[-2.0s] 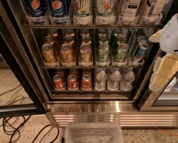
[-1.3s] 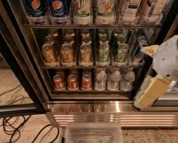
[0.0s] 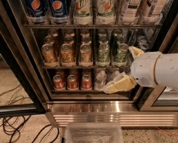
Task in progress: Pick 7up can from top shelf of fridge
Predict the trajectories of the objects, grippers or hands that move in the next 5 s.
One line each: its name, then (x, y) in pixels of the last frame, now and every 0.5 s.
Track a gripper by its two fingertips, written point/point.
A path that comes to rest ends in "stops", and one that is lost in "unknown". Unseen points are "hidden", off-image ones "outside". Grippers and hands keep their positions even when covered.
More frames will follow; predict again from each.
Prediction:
robot gripper with yellow fingers: (104, 90)/(130, 48) (98, 88)/(128, 43) (93, 86)/(123, 40) (84, 80)/(116, 34) (78, 73)/(114, 28) (82, 65)/(123, 25) (95, 49)/(145, 22) (109, 45)/(163, 18) (95, 45)/(149, 11) (93, 46)/(147, 12) (85, 48)/(142, 15)

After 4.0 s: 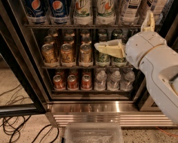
robot gripper with yellow fingers: (95, 45)/(149, 11) (93, 46)/(147, 12) (85, 48)/(142, 15) (72, 45)/(135, 14) (60, 45)/(126, 14) (50, 46)/(116, 14) (47, 50)/(109, 18) (50, 53)/(104, 23) (57, 47)/(104, 23) (65, 38)/(104, 22) (74, 30)/(105, 20)

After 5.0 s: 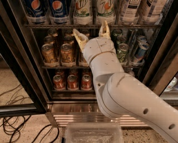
robot gripper with yellow fingers: (74, 30)/(105, 20) (78, 26)/(108, 16) (83, 22)/(111, 11) (85, 19)/(113, 8) (88, 15)/(115, 4) (89, 13)/(116, 1) (90, 13)/(116, 0) (90, 12)/(116, 0) (90, 10)/(115, 0) (91, 6)/(114, 0) (91, 4)/(114, 0)

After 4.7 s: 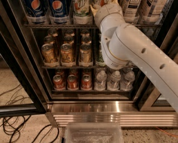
white 7up can: (103, 6) (104, 6) (104, 5) (105, 5) (106, 5) (106, 5) (106, 5) (104, 4) (104, 3) stops
robot gripper with yellow fingers: (91, 5)/(114, 0) (91, 3)/(114, 0) (92, 2)/(115, 0) (93, 0)/(115, 0) (95, 0)/(115, 0) (94, 0)/(114, 0) (94, 0)/(114, 0) (92, 0)/(112, 0) stops

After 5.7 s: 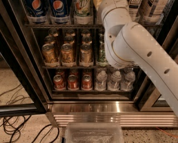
white 7up can: hidden hidden (105, 2) (106, 3) (105, 3) (101, 4) (100, 4) (96, 6) (93, 10) (92, 10) (91, 10)
robot gripper with yellow fingers: (93, 0)/(114, 0) (92, 0)/(114, 0) (92, 0)/(113, 0) (93, 0)/(114, 0) (91, 0)/(112, 0) (87, 0)/(109, 0) (85, 0)/(107, 0) (83, 2)/(104, 0) (78, 8)/(100, 0) (77, 8)/(99, 0) (76, 8)/(98, 0)

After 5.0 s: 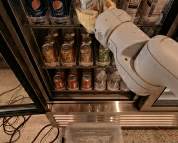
white 7up can: (91, 10) (90, 10) (89, 10) (89, 11) (88, 11) (88, 12) (89, 12) (88, 12) (86, 12) (84, 17) (82, 23)
robot gripper with yellow fingers: (76, 8)/(98, 0) (75, 8)/(97, 0) (75, 8)/(96, 0) (74, 9)/(95, 0) (74, 10)/(94, 0) (74, 11)/(94, 0) (75, 11)/(94, 0) (74, 11)/(93, 0) (72, 11)/(91, 0) (69, 17)/(89, 4) (67, 23)/(86, 8)

